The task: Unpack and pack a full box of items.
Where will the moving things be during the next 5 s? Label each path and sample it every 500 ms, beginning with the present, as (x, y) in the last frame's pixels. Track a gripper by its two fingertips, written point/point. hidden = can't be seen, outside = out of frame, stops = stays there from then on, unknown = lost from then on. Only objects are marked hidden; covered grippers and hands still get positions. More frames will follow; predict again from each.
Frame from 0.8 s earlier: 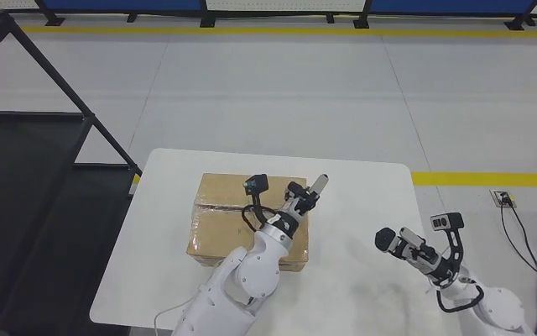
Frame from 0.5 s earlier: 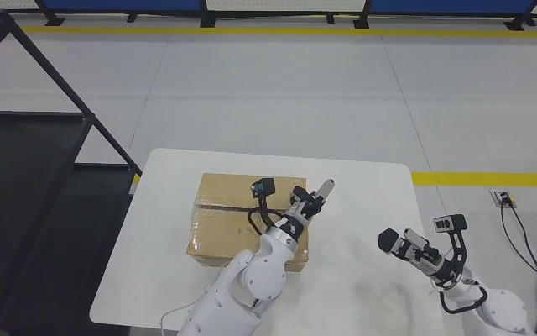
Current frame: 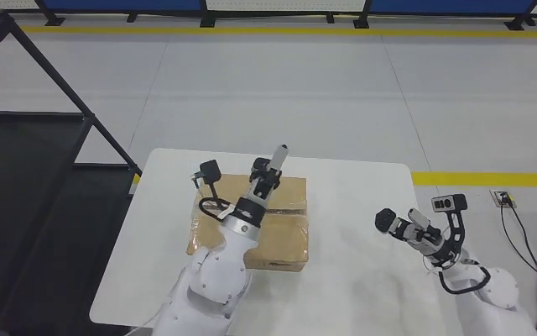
robot's left gripper: (267, 163)/(285, 147) (146, 185)/(125, 163) (138, 197)/(110, 178) (121, 199)/(88, 181) (100, 208)/(59, 195) (91, 215)/(45, 205) (89, 217)/(44, 206) (87, 219)/(41, 209) (98, 217)/(57, 206) (115, 214)/(81, 201) (128, 206)/(98, 191)
robot's right gripper: (414, 211)/(376, 215) (323, 198)/(311, 207) (288, 191)/(292, 207) (269, 195)/(280, 211) (241, 195)/(257, 212) (214, 192)/(234, 211) (193, 192)/(214, 212) (178, 195)/(203, 213) (176, 198)/(201, 214) (195, 199)/(218, 214) (216, 193)/(234, 211)

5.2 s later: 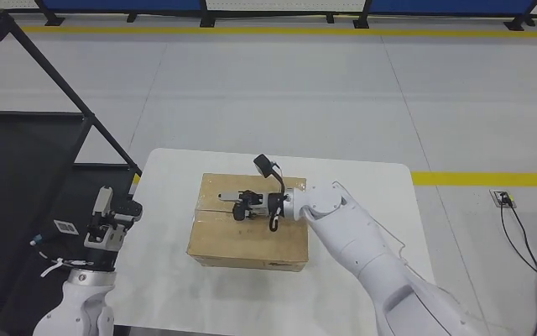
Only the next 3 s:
robot's left gripper: (133, 203)/(105, 188) (137, 200)/(110, 183) (140, 198)/(114, 181) (140, 198)/(115, 182) (145, 196)/(121, 180) (142, 197)/(118, 181) (141, 197)/(116, 181)
robot's right gripper: (221, 194)/(237, 211) (233, 198)/(248, 212) (257, 198)/(271, 213) (275, 191)/(287, 209) (301, 192)/(305, 212) (313, 188)/(312, 211) (317, 185)/(315, 207)

